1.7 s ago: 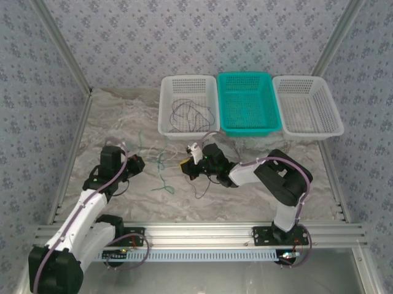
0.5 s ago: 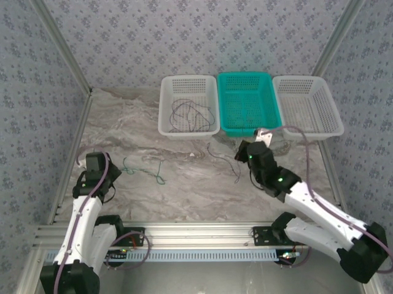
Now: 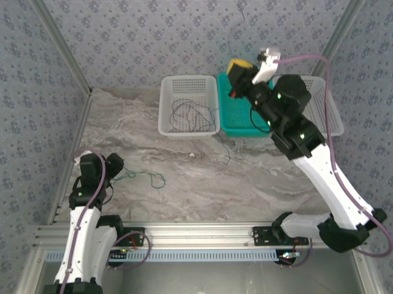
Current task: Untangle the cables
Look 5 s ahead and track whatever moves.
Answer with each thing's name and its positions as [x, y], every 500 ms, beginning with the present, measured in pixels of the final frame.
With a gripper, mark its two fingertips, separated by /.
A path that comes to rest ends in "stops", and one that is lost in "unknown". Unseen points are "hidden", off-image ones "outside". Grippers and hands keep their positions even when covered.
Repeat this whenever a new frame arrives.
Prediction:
black cable: [222, 101] [205, 95] [191, 92] [189, 100] [187, 108] stops
green cable: [129, 175] [129, 175] [128, 175] [126, 176] [124, 176] [125, 175] [127, 174] [139, 169] [166, 157] stops
green cable: [147, 178] [147, 178] [147, 178] [147, 178] [146, 178] [149, 175] [152, 172] [162, 171] [180, 175] [174, 180] [176, 158]
white cable: [130, 175] [130, 175] [130, 175] [128, 175] [127, 176] [130, 174] [132, 173] [147, 166] [178, 158] [180, 170] [180, 154]
white cable: [135, 176] [135, 176] [135, 176] [133, 176] [132, 176] [135, 175] [138, 173] [155, 165] [187, 158] [184, 174] [183, 155]
robot's left gripper: [102, 171]/[115, 158] [134, 157]/[149, 155] [121, 164]/[139, 155] [112, 171]/[122, 162] [124, 160]/[124, 159] [120, 152]/[129, 149] [123, 162]/[128, 160] [136, 143]/[137, 143] [163, 144]/[164, 144] [176, 153]/[176, 154] [156, 141]/[156, 141]
robot's right gripper: [233, 62]/[233, 62] [214, 1]/[214, 1] [187, 74]/[197, 73] [184, 100]/[201, 91] [183, 147]/[196, 138] [174, 142]/[187, 133] [176, 143]/[189, 135] [178, 140]/[192, 132] [176, 132]/[188, 130] [170, 139]/[179, 139] [204, 132]/[205, 132]

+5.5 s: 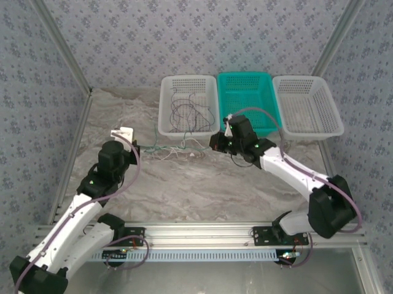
green cable: [158, 144] [153, 151] [147, 158] [151, 151] [189, 123] [237, 100] [250, 98] [249, 106] stops
green cable: [181, 145] [197, 155] [214, 165] [223, 171] [223, 171] [223, 171] [223, 171] [223, 171] [223, 171] [221, 168] [218, 151]
white cable: [177, 150] [170, 156] [163, 163] [158, 167] [158, 167] [158, 167] [158, 167] [158, 167] [158, 167] [158, 167] [165, 162]
white cable: [186, 148] [194, 160] [203, 173] [208, 181] [208, 181] [208, 181] [208, 181] [208, 181] [208, 181] [205, 178] [200, 161]
robot's left gripper: [131, 139]/[132, 139] [112, 146]/[112, 146] [105, 152]/[105, 152] [91, 137]/[92, 137] [157, 98]/[157, 98] [212, 66]/[212, 66] [223, 68]/[233, 69] [191, 89]/[204, 91] [166, 144]/[181, 148] [159, 157]/[174, 159] [176, 160]/[177, 160]
robot's right gripper: [211, 141]/[211, 141] [240, 165]/[240, 165] [265, 168]/[266, 168] [278, 165]/[278, 165] [268, 145]/[276, 151] [266, 143]/[275, 150] [266, 145]/[275, 151] [248, 145]/[258, 149] [203, 156]/[216, 156] [207, 151]/[207, 151] [203, 138]/[203, 138]

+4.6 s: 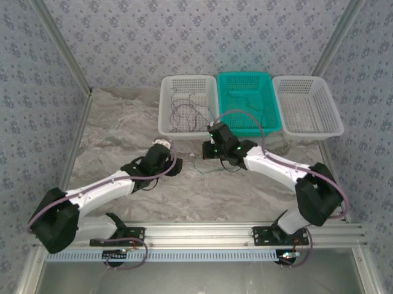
green cable: [220, 167] [218, 147] [233, 136] [235, 134] [234, 120] [245, 87] [241, 97] [232, 100] stops
white cable: [158, 167] [167, 160] [160, 160] [154, 162] stops
white cable: [204, 177] [199, 156] [222, 147] [226, 148] [215, 158] [200, 157] [193, 153] stops
robot's left gripper: [163, 159]/[178, 161] [174, 161]/[174, 161] [148, 166]/[148, 166] [177, 150]/[190, 158] [226, 159]/[235, 171] [205, 145]/[218, 158] [156, 147]/[175, 148] [132, 158]/[148, 148] [129, 164]/[144, 152] stops
robot's right gripper: [205, 148]/[205, 148] [209, 133]/[209, 133] [259, 112]/[259, 112] [251, 112]/[251, 112] [250, 106]/[250, 106] [276, 60]/[276, 60] [254, 77]/[254, 77] [254, 66]/[266, 77] [236, 77]/[251, 82] [203, 90]/[217, 86] [210, 89]/[212, 88]

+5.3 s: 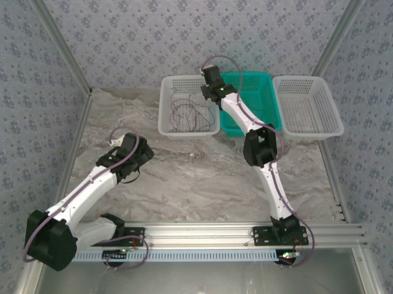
green cable: [233, 102] [242, 89] [240, 100] [238, 110] [236, 119] stops
white cable: [154, 162] [154, 162] [154, 162] [154, 162] [154, 162] [154, 162] [157, 158] [166, 149] [174, 140] [207, 115] [263, 88]
robot's left gripper: [131, 162]/[146, 151] [131, 162]/[146, 151] [130, 164]/[145, 152] [130, 164]/[145, 152] [123, 165]/[137, 152] [124, 155]/[134, 146] [128, 151]/[129, 151] [155, 126]/[156, 125] [144, 113]/[145, 113] [145, 124]/[159, 121] [148, 129]/[161, 128]
robot's right gripper: [213, 86]/[213, 86] [233, 69]/[234, 69] [233, 104]/[238, 102] [234, 80]/[243, 79] [203, 107]/[214, 105] [181, 150]/[190, 145] [179, 150]/[189, 145] [169, 154]/[181, 141] [174, 147]/[174, 146] [201, 109]/[201, 109] [271, 73]/[272, 73]

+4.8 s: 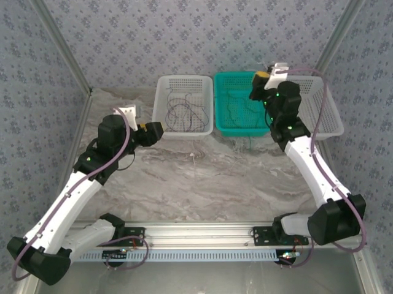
white cable: [254, 83] [281, 98] [299, 109] stops
white cable: [194, 159] [194, 159] [194, 159] [194, 159] [194, 159] [194, 159] [194, 159] [199, 151] [200, 141] [201, 124] [232, 105]
robot's left gripper: [147, 126]/[161, 124] [150, 133]/[163, 131] [150, 133]/[163, 132] [152, 135]/[165, 133] [169, 157]/[182, 154] [189, 156]/[201, 155] [193, 159]/[193, 159] [200, 137]/[200, 136] [193, 121]/[193, 121] [160, 124]/[160, 124] [166, 134]/[174, 131]
robot's right gripper: [257, 74]/[258, 74] [290, 84]/[291, 85] [294, 86]/[304, 92] [288, 100]/[298, 110] [227, 130]/[240, 128] [227, 140]/[241, 138] [231, 138]/[245, 137] [212, 152]/[223, 145] [203, 153]/[208, 147] [221, 131]/[221, 131] [238, 100]/[238, 100]

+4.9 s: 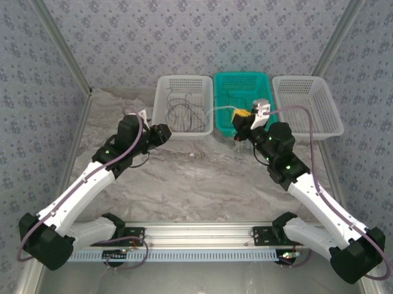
white cable: [222, 111] [258, 88] [280, 85] [274, 99] [291, 106] [304, 111] stops
robot's left gripper: [164, 132]/[169, 129] [166, 135]/[175, 132] [165, 136]/[174, 133] [167, 136]/[175, 133] [167, 136]/[176, 133] [168, 137]/[177, 134] [168, 139]/[177, 136] [176, 152]/[187, 148] [186, 160]/[196, 158] [189, 161]/[190, 161] [194, 146]/[194, 146]
robot's right gripper: [234, 112]/[235, 112] [262, 62]/[262, 62] [307, 51]/[308, 51] [296, 83]/[296, 83] [319, 96]/[319, 96] [313, 101]/[313, 101] [299, 95]/[309, 100] [223, 124]/[234, 123] [221, 144]/[232, 144] [223, 145]/[235, 145] [207, 153]/[217, 149]

